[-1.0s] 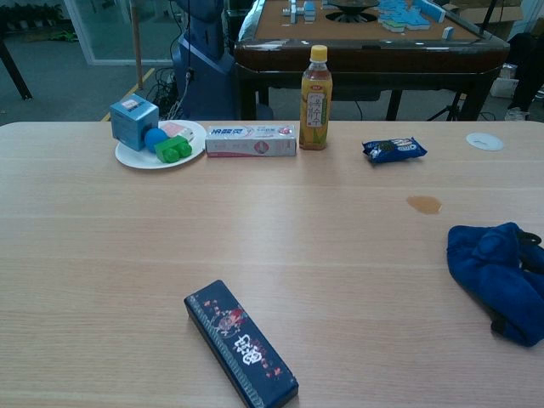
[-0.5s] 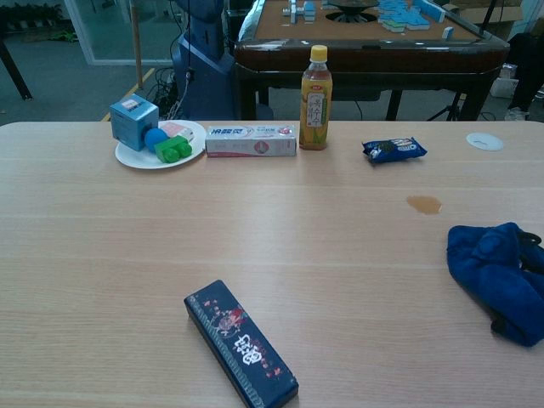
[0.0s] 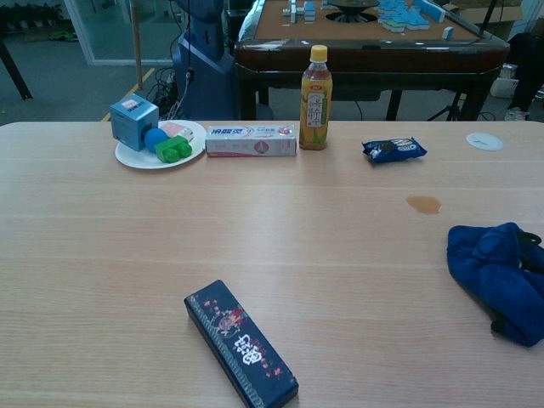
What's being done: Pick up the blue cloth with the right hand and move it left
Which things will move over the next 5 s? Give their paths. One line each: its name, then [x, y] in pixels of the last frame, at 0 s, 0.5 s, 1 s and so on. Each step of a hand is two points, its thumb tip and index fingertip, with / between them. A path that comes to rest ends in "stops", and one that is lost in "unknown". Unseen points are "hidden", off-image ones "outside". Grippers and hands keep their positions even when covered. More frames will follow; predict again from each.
blue cloth: [503, 279] [503, 279] [503, 279] [503, 254] [483, 194] [455, 195] [441, 209] [423, 214] [443, 208] [439, 210] [415, 213]
right robot hand: outside [534, 290]/[485, 203] [508, 310]/[459, 229] [492, 250]/[471, 209] [465, 175]/[459, 150] [434, 178]/[430, 154] [412, 198]/[408, 175] [394, 203]/[388, 181] [419, 193]/[414, 171] [411, 196]/[408, 174] [384, 201]/[381, 179]

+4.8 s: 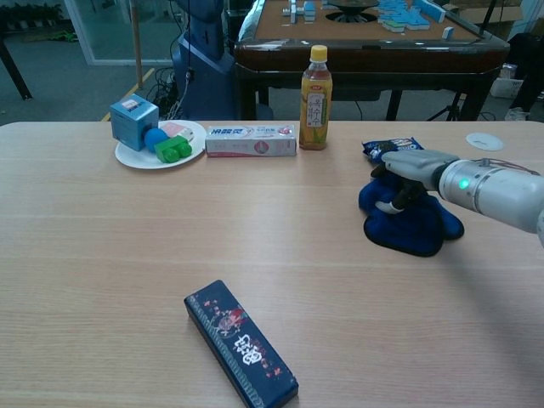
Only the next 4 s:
blue cloth: [410, 215] [424, 210] [436, 209] [426, 217] [370, 243] [396, 251] [394, 271] [385, 286] [385, 286]
right robot hand: [377, 204]/[374, 182] [396, 197]/[392, 176] [409, 195]/[405, 174] [393, 205]/[389, 184] [345, 227]/[334, 204] [384, 241]/[362, 214] [438, 229]/[395, 166] [469, 218]/[412, 129] outside

